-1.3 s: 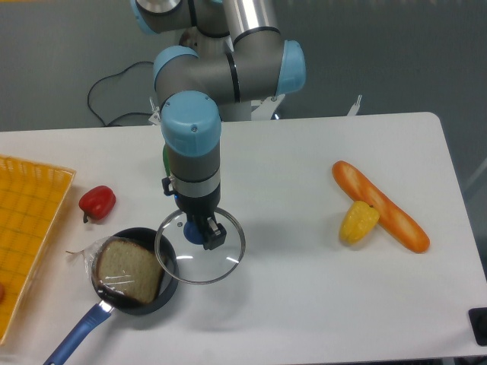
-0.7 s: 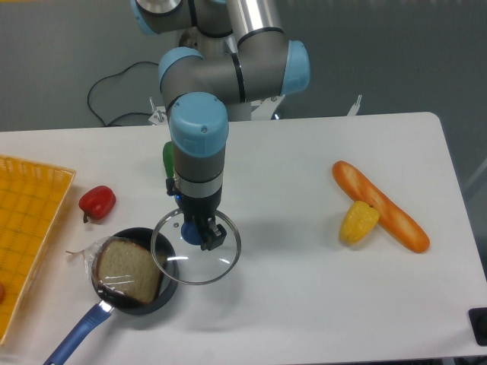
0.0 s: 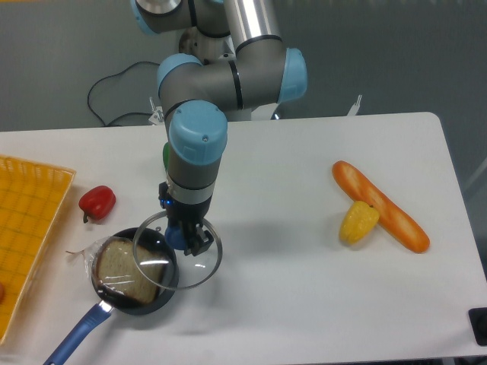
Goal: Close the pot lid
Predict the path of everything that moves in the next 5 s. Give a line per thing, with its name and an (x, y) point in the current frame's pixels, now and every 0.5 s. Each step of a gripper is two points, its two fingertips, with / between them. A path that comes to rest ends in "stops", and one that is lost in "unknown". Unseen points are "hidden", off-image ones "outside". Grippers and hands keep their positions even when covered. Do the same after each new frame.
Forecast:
glass pot lid with blue knob: (177, 249) (155, 255) (135, 258) (124, 260) (122, 259) (119, 257) (116, 258) (116, 260) (117, 261) stops
gripper: (187, 250)/(176, 232) (164, 256)/(153, 237) (147, 259)/(136, 240) (133, 262)/(122, 243) (133, 261)/(122, 241) (130, 260)/(120, 240) (126, 261)/(116, 241) (127, 262)/(117, 243) (127, 264)/(117, 244) (128, 266)/(118, 247) (129, 267)/(119, 248)

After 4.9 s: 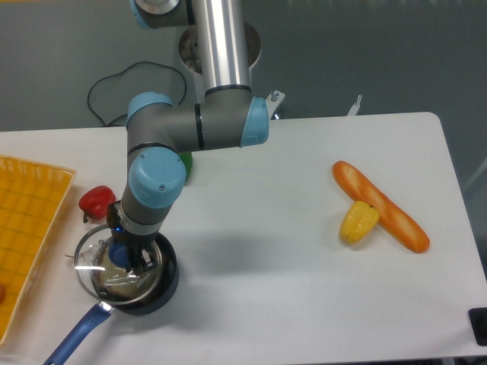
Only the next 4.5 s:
gripper: (129, 267)/(118, 247) (130, 268)/(119, 248) (131, 269)/(120, 249) (131, 271)/(121, 251) (132, 272)/(121, 251) (133, 274)/(121, 253) (134, 276)/(121, 252) (137, 280)/(119, 246) (138, 280)/(119, 241) (150, 266)/(132, 228)

